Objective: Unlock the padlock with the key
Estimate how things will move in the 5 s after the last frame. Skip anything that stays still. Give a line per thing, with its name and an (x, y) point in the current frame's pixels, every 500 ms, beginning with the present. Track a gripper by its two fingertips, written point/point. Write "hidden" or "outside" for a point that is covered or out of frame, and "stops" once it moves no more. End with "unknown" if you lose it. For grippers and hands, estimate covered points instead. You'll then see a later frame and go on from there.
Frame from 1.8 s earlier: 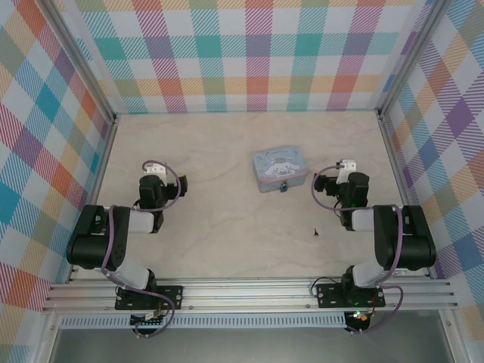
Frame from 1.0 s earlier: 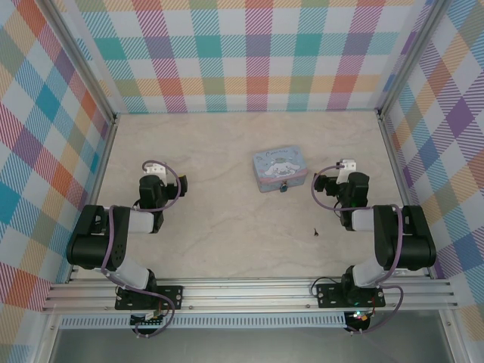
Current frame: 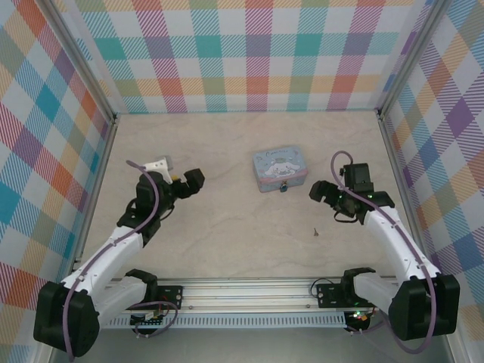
small metal key: (316, 232) (316, 232) hidden hidden hidden hidden hidden hidden hidden (251, 177) (249, 171)
robot's left gripper: (178, 177)/(199, 171) (198, 185)/(219, 181) (200, 186)/(221, 183) (200, 186)/(221, 183) (200, 186)/(222, 183) (200, 186)/(222, 183) (204, 181)/(223, 179) (237, 168)/(248, 170) (248, 171)/(255, 172) (251, 170)/(251, 170) (246, 164)/(246, 164)
robot's right gripper: (315, 192)/(337, 203) (314, 227)/(330, 235) (313, 231)/(324, 238) (313, 233)/(322, 238) (315, 234)/(320, 237) (316, 234)/(316, 234) (303, 213)/(303, 214) (266, 182)/(267, 182) (256, 178)/(256, 178) (254, 179)/(255, 179) (261, 176)/(266, 172)

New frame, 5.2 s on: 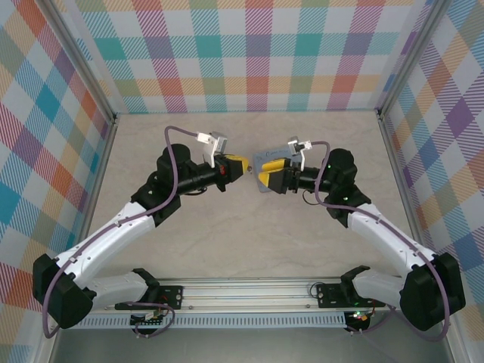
small metal key: (248, 169) (250, 171) (250, 171) (251, 170) (253, 169) (264, 174) (272, 179) (273, 181) stops
robot's left gripper: (248, 162)/(248, 162) (251, 165)/(251, 165) (251, 165)/(251, 165) (250, 164)/(250, 165) (237, 155)/(250, 163) (208, 156)/(232, 151) (235, 166)/(255, 158) (246, 168)/(262, 162) (245, 168)/(258, 163) (233, 176)/(242, 173) (222, 179)/(235, 174)
robot's right gripper: (260, 175)/(263, 167) (254, 177)/(254, 171) (252, 176)/(252, 172) (252, 175)/(252, 174) (255, 172)/(255, 172) (266, 177)/(266, 177) (275, 184)/(275, 184) (275, 186)/(276, 186) stops

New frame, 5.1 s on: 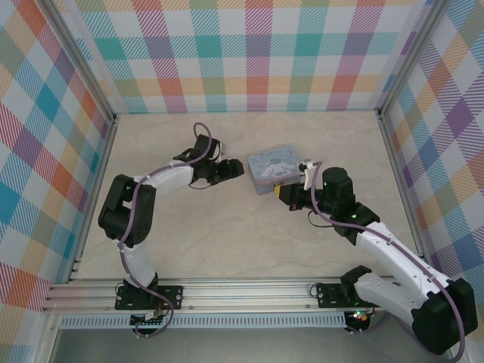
small metal key: (275, 185) (275, 185) (281, 175) (287, 165) (290, 156) (279, 152) (281, 152) (282, 154) (275, 159) (262, 171) (259, 173)
light blue cartoon tin box: (275, 169) (275, 169) (272, 170) (269, 171) (267, 172) (267, 172) (267, 172) (265, 173) (258, 176) (243, 182) (242, 183)
small blue padlock: hidden hidden hidden hidden (267, 191) (269, 191) (268, 191) (267, 192) (259, 195) (241, 202) (240, 203)
robot's left gripper: (227, 178)/(242, 172) (244, 177)/(264, 170) (233, 179)/(251, 174) (227, 178)/(245, 173) (224, 179)/(243, 173) (229, 178)/(245, 172) (230, 178)/(246, 173) (230, 178)/(246, 173) (227, 178)/(245, 172) (206, 174)/(226, 168) (210, 199)/(227, 199)
robot's right gripper: (276, 189)/(276, 189) (276, 189)/(276, 188) (276, 188)/(277, 188) (287, 176)/(288, 176) (292, 156)/(293, 157) (281, 155)/(281, 156) (282, 156)/(282, 156) (284, 158)/(284, 158) (276, 164)/(276, 164) (261, 177)/(261, 177) (262, 178)/(262, 178)

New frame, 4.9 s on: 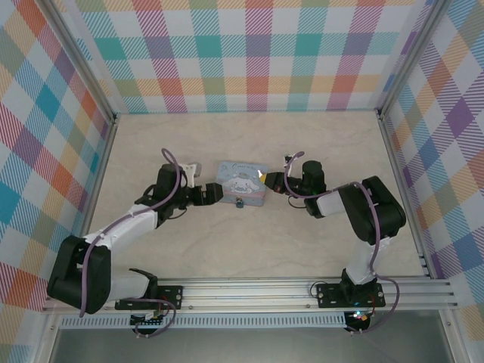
small metal key: (260, 174) (253, 170) (250, 169) (248, 170) (246, 171) (245, 172) (245, 172) (252, 181) hidden hidden hidden
light blue cartoon tin box: (242, 183) (242, 183) (243, 182) (244, 180) (246, 179) (247, 178) (248, 177) (249, 176) (250, 177) stops
robot's left gripper: (204, 192)/(222, 190) (226, 204)/(241, 206) (231, 203)/(244, 206) (234, 202)/(245, 205) (239, 199)/(248, 202) (242, 196)/(251, 198) (243, 195)/(248, 196) (243, 195)/(247, 195) (247, 197)/(250, 195) stops
robot's right gripper: (261, 178)/(261, 178) (255, 174)/(255, 175) (247, 172)/(247, 172) (247, 176)/(247, 176) (248, 175)/(248, 175) (246, 175)/(246, 175) (246, 176)/(246, 176) (252, 173)/(252, 173) (265, 215)/(265, 215) stops

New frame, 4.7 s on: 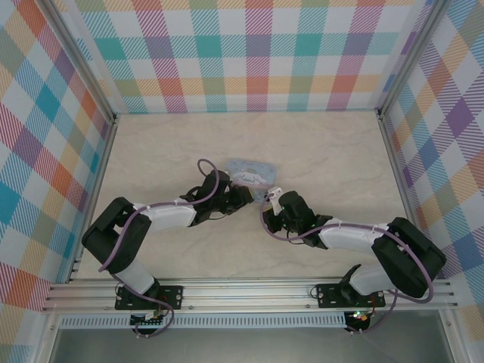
robot's left gripper: (248, 200)/(251, 197) (249, 200)/(252, 198) (249, 200)/(252, 198) (249, 200)/(253, 198) (249, 199)/(252, 197) (248, 197)/(251, 195) (248, 197)/(251, 195) (248, 195)/(251, 193) (248, 194)/(252, 192) (249, 200)/(258, 194) (237, 204)/(247, 197)
robot's right gripper: (263, 213)/(264, 213) (262, 213)/(262, 212) (260, 209)/(261, 209) (259, 209)/(260, 208) (258, 207)/(258, 206) (257, 204)/(257, 204) (256, 204)/(257, 204) (255, 200)/(255, 200) (254, 198)/(254, 198) (258, 201)/(258, 201) (261, 213)/(262, 213)

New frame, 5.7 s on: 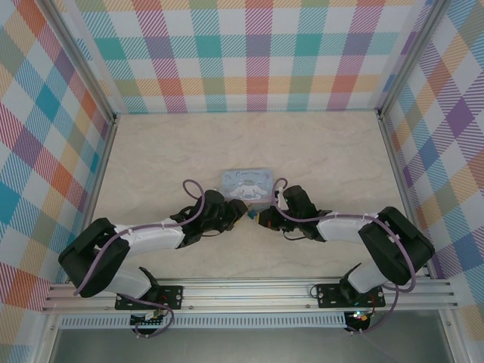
small blue padlock: (252, 213) (252, 213) (252, 213) (252, 213) (251, 214) (250, 214) (248, 214) (246, 212) (243, 209) stops
robot's right gripper: (257, 220)/(257, 220) (256, 220)/(256, 220) (255, 220)/(255, 220) (255, 219)/(255, 219) (255, 213)/(262, 217) (263, 202)/(283, 199) (254, 213)/(274, 197) (248, 232)/(256, 216) (246, 223)/(252, 213) (249, 217)/(253, 210) (249, 216)/(251, 212)

